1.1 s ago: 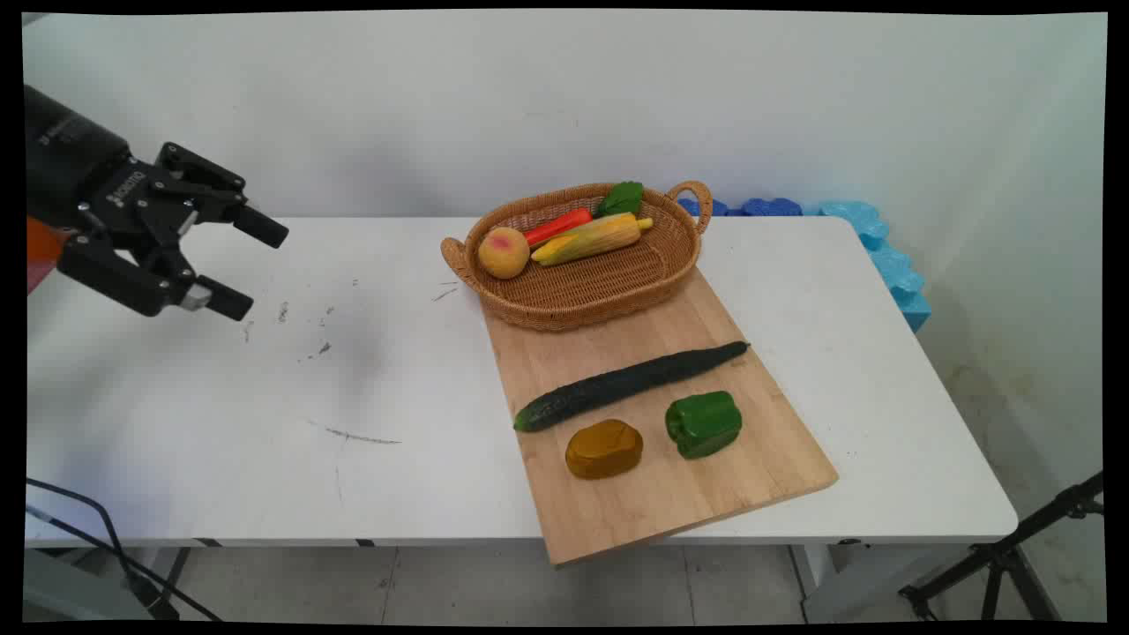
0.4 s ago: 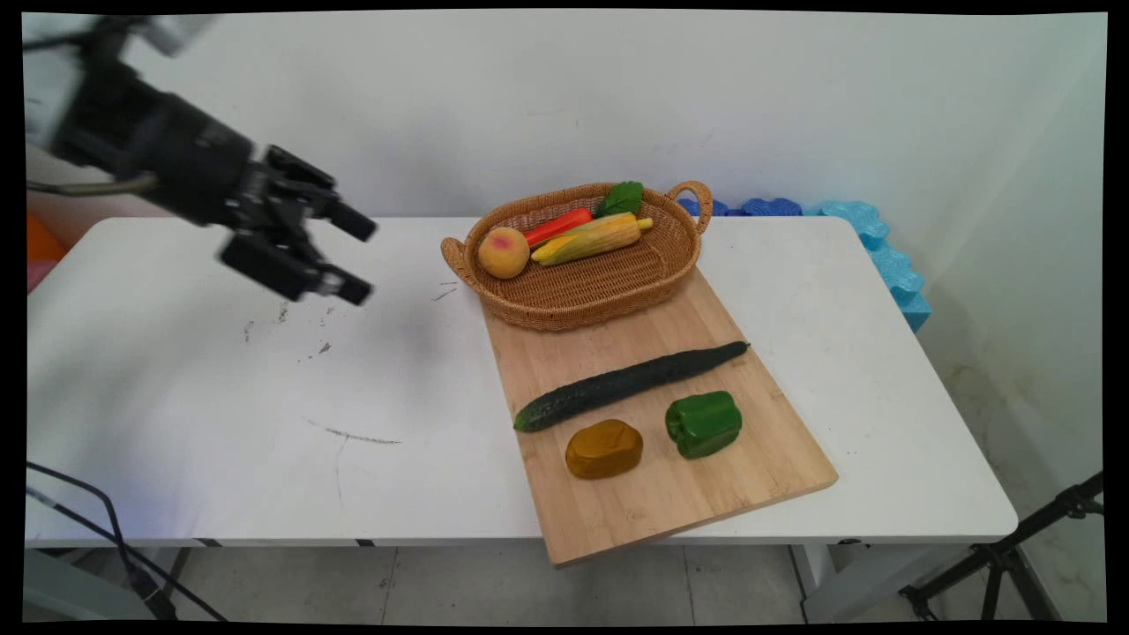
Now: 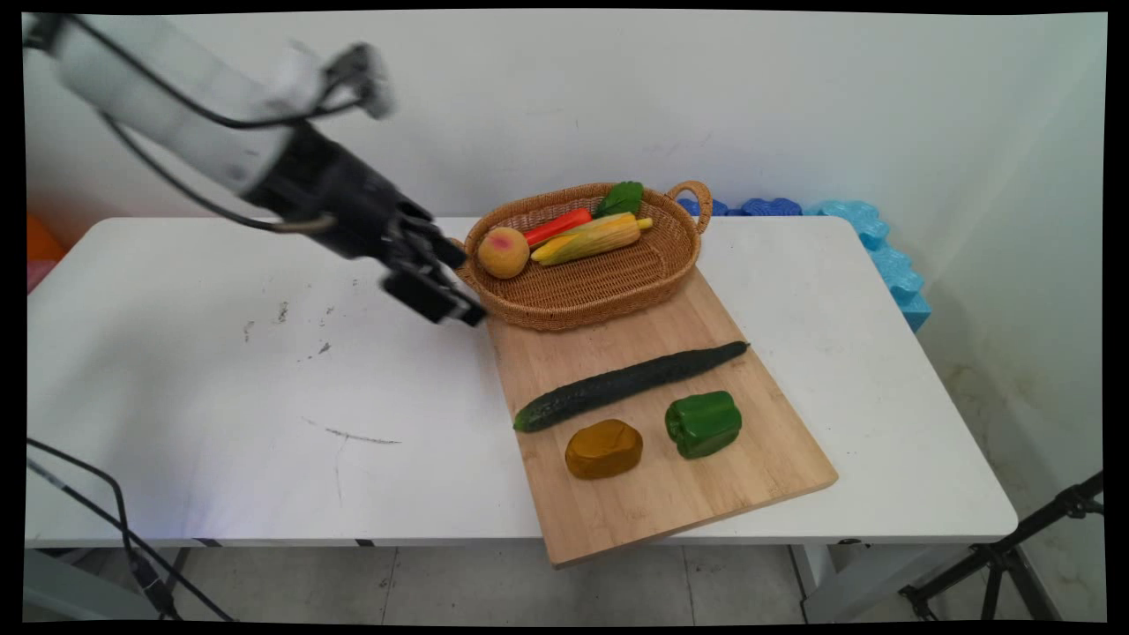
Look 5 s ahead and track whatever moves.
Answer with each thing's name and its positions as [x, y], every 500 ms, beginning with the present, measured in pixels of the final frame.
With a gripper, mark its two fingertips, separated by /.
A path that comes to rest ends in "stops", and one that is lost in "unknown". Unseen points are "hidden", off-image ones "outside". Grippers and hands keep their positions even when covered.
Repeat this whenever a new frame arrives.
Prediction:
dark green cucumber: [628, 381] [628, 381] [628, 381] [628, 381] [627, 380] [625, 378] [624, 330] [624, 271] [624, 212] [617, 186] [616, 194]
black robot gripper: [462, 259]/[480, 317] [538, 295]/[564, 346] [586, 325]/[609, 369] [607, 341]/[627, 383] [618, 352]/[635, 389] [623, 363]/[633, 387] [623, 317]/[632, 337] [622, 256]/[630, 275] [621, 195]/[628, 213] [617, 173]/[624, 191] [613, 182]/[619, 199]

